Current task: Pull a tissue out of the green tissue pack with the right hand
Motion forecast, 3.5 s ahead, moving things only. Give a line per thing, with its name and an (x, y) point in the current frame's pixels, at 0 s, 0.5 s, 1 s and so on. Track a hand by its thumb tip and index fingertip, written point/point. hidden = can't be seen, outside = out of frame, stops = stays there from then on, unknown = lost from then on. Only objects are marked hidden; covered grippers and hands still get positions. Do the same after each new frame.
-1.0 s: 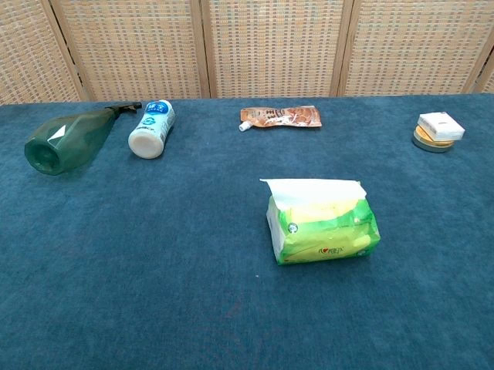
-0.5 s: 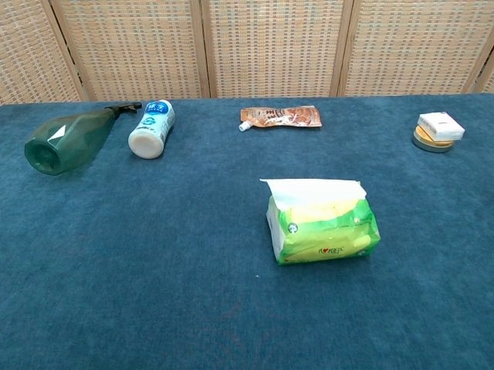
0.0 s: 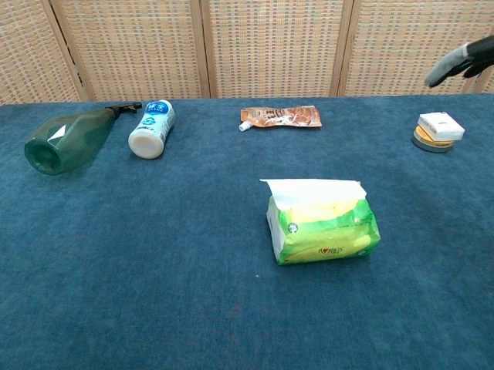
white tissue: (315, 193) (315, 193) (315, 193) (315, 192) (311, 188) (305, 138) (304, 18) (327, 96)
right robot hand: (492, 117)/(427, 83) (414, 164)/(359, 137) (355, 185)/(318, 165) (329, 185)/(317, 175) (315, 175)/(314, 169) (306, 86)/(306, 80) outside (333, 59)/(336, 54)

